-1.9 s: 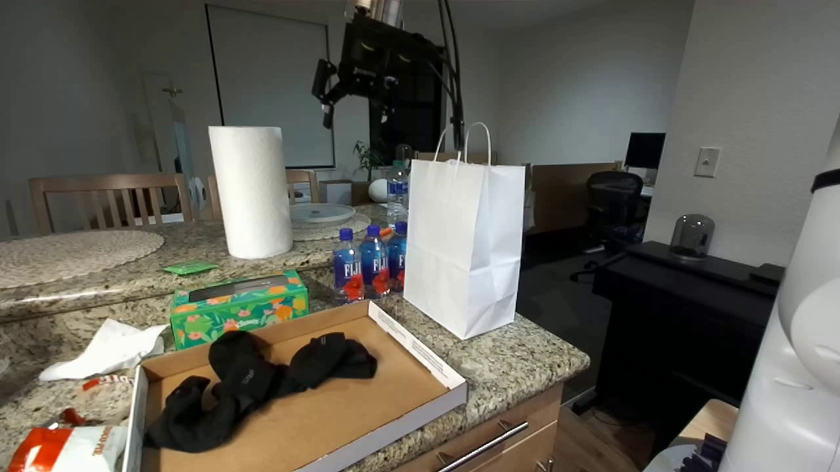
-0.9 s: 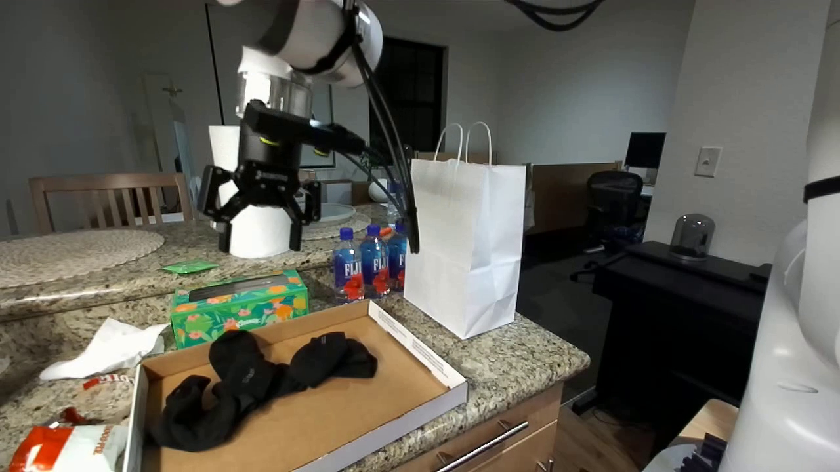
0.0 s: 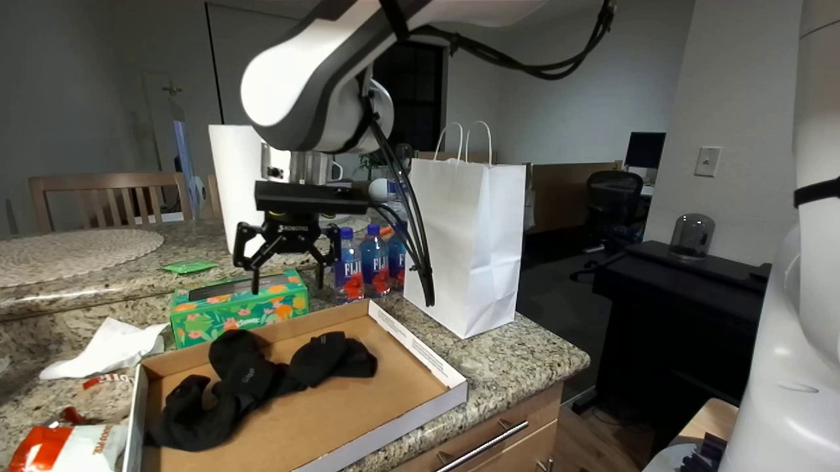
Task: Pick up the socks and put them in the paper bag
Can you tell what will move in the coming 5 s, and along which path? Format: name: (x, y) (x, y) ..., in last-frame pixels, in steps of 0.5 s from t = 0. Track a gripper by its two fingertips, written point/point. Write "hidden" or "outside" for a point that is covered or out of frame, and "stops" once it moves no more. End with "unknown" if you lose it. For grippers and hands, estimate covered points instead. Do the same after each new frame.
black sock: (332, 359) (332, 359) (332, 359) (335, 359) (336, 358) (337, 306) (338, 254) (350, 180) (382, 80) (414, 97) (446, 114)
gripper: (317, 288)/(259, 293) (340, 326)/(286, 334) (354, 341)/(303, 350) (358, 356)/(313, 365) (345, 359)/(323, 363) (342, 351)/(332, 352) (328, 294)/(317, 296) (356, 181)/(345, 182) (398, 86)/(389, 84) (446, 83)/(439, 81) (466, 112)/(461, 109)

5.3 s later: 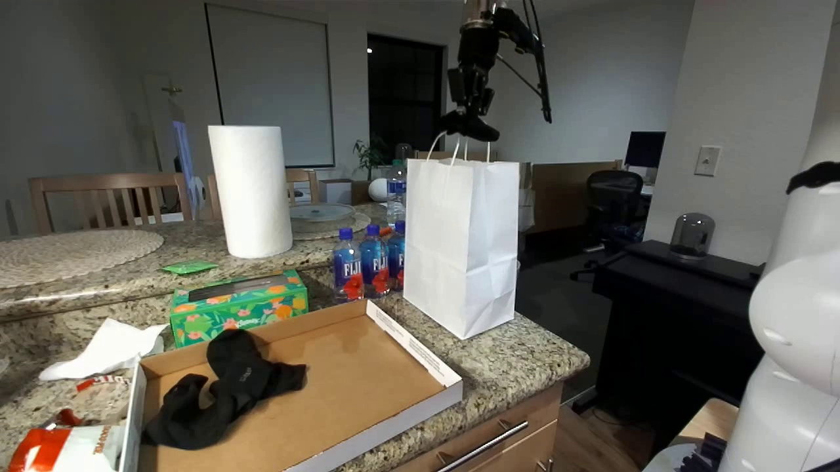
gripper: (467, 132)/(462, 129) (463, 150)/(458, 148) (460, 137)/(455, 135) (469, 117)/(464, 114) (466, 126)/(462, 123) (469, 132)/(464, 130) (469, 135)/(459, 134) (469, 128)/(447, 125) (435, 80)/(405, 66) (337, 102)/(293, 91) (273, 225)/(218, 226)

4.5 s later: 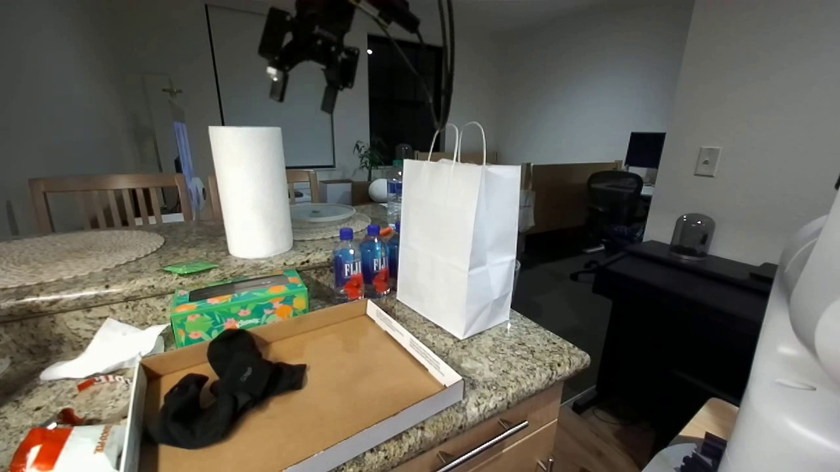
black sock: (251, 368) (251, 368) (251, 368) (251, 368) (251, 370) (251, 372) (248, 370) (217, 314) (273, 221) (335, 126) (396, 30)
gripper: (330, 108)/(284, 98) (272, 233)/(217, 235) (261, 333)/(201, 349) (266, 348)/(208, 366) (277, 371)/(222, 393) (263, 374)/(234, 385) (251, 374)/(241, 377) (223, 316)/(213, 318) (235, 198)/(224, 198) (311, 68)/(301, 65) (401, 21)/(393, 17)

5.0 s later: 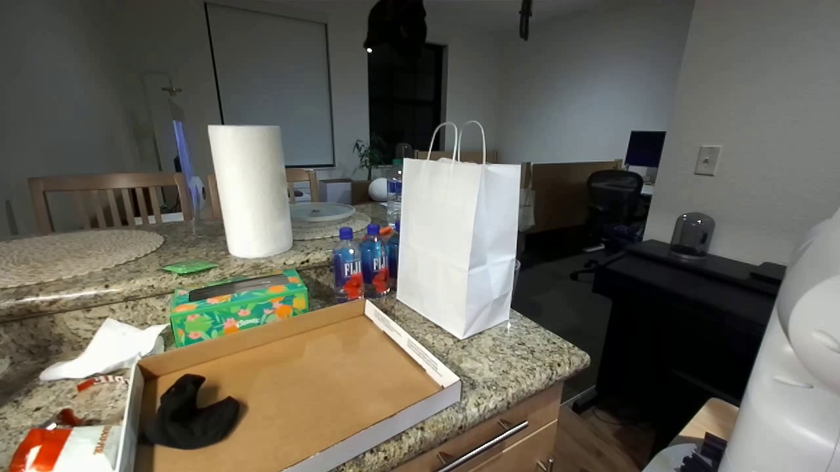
black sock: (396, 30) (438, 62) (480, 94) (482, 123) (484, 135) (475, 133) (467, 131) (468, 132) (467, 133) (471, 136) (462, 160)
gripper: (401, 21)/(393, 17) (458, 47)/(452, 44) (479, 92)/(474, 90) (480, 124)/(475, 122) (483, 134)/(478, 132) (476, 134)/(471, 131) (465, 130)/(460, 127) (466, 132)/(461, 129) (463, 130)/(458, 127) (469, 135)/(464, 132) (474, 137)/(458, 130)

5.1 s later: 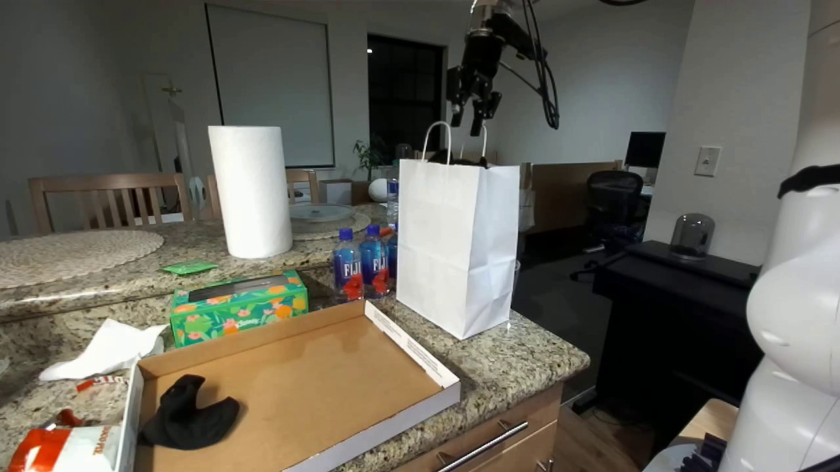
gripper: (474, 136)/(457, 128) (478, 126)/(449, 112) (465, 84)/(436, 68) (382, 81)/(349, 62) (281, 156)/(237, 150) (232, 284)/(182, 308) (229, 359)/(177, 396) (223, 373)/(169, 411) (216, 387)/(160, 429) (209, 408)/(173, 439) (204, 410)/(195, 418)

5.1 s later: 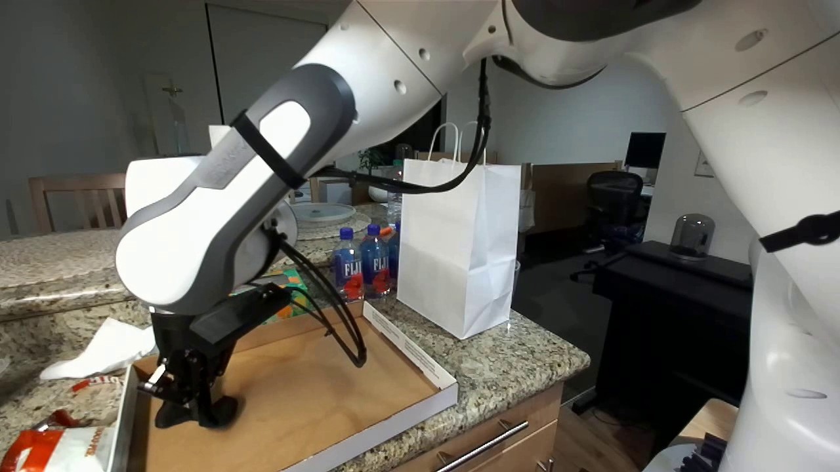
black sock: (196, 409) (210, 380) (252, 291) (331, 157) (403, 92) (451, 90) (466, 110) (473, 130) (458, 140) hidden hidden
gripper: (203, 410)/(197, 415) (213, 382)/(209, 386) (258, 299)/(254, 301) (337, 156)/(334, 156) (415, 94)/(413, 94) (463, 94)/(460, 93) (488, 115)/(485, 114) (475, 139)/(473, 138) (462, 146)/(455, 145) (466, 116)/(444, 112) (432, 73)/(400, 63)

